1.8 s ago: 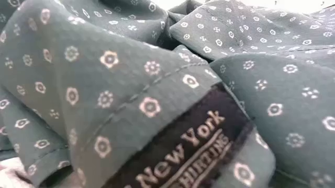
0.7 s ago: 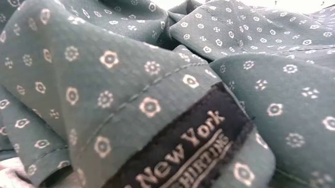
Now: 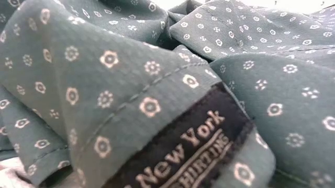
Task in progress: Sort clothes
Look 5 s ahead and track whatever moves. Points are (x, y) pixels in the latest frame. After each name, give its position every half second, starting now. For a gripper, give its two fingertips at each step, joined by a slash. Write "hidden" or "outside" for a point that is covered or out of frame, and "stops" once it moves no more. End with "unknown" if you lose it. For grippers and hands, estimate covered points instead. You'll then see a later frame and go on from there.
robot's right gripper: (268, 86)/(267, 86) (268, 86)/(267, 86) (268, 86)/(267, 86) (268, 86)/(267, 86) (268, 86)/(267, 86) (268, 86)/(267, 86) (268, 86)/(267, 86) (268, 86)/(267, 86) (263, 83)/(262, 83) (260, 88)/(260, 88) (260, 89)/(259, 89)

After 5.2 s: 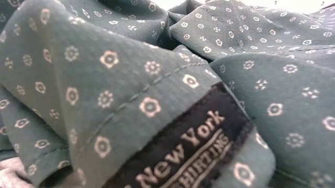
white printed garment: hidden hidden (298, 6) hidden hidden (296, 5) (288, 4) (198, 4) (174, 4) (175, 3) hidden
robot's right gripper: (261, 89)/(261, 89) (263, 73)/(263, 73) (257, 71)/(257, 71) (298, 72)/(298, 72) (287, 74)/(287, 74) (258, 63)/(258, 63) (193, 47)/(193, 47) (171, 69)/(172, 70) (166, 55)/(167, 57) (158, 62)/(161, 63) (174, 93)/(176, 91)

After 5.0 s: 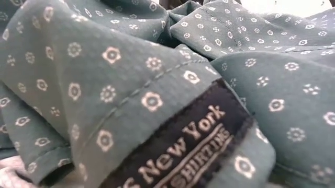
pale pink garment: hidden hidden hidden (172, 6) (172, 7) (188, 8) (207, 8) (201, 8) (208, 10) (184, 17) hidden
robot's right gripper: (175, 95)/(177, 93) (177, 92)/(177, 92) (164, 22)/(164, 22) outside outside outside outside outside outside (176, 23)/(176, 23) (178, 52)/(180, 53)

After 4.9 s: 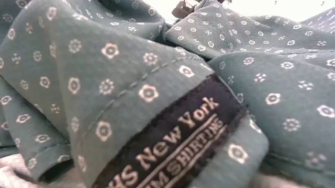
robot's right gripper: (177, 51)/(178, 51) (183, 41)/(188, 45) (202, 10)/(207, 17) (235, 13)/(239, 18) (248, 48)/(253, 55) (228, 48)/(232, 58) (195, 58)/(201, 68) (164, 57)/(166, 58) outside outside outside

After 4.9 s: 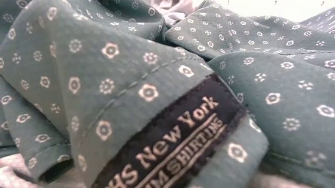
pale pink garment: (174, 10) hidden hidden hidden hidden hidden hidden hidden hidden hidden (164, 10)
robot's right gripper: outside (179, 14)/(179, 15) (175, 33)/(177, 35) (187, 24)/(191, 27) (224, 13)/(227, 14) (249, 30)/(253, 31) (234, 62)/(240, 68) (191, 82)/(202, 85) (150, 62)/(160, 66) (133, 9)/(134, 9) outside

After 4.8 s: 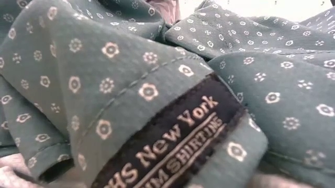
robot's left gripper: (89, 30)/(85, 25) (89, 30)/(85, 25) (89, 30)/(85, 25) (90, 30)/(86, 25) (91, 33)/(89, 27) (84, 13)/(81, 5) (85, 32)/(84, 26) (74, 60)/(78, 57) (64, 80)/(70, 80) (66, 92)/(72, 92) (71, 108)/(77, 109)
robot's right gripper: outside (160, 24)/(160, 24) (169, 51)/(172, 53) (166, 49)/(173, 53) (174, 39)/(180, 43) (191, 25)/(195, 28) (226, 24)/(228, 31) (246, 38)/(248, 46) (245, 16)/(246, 28) stops

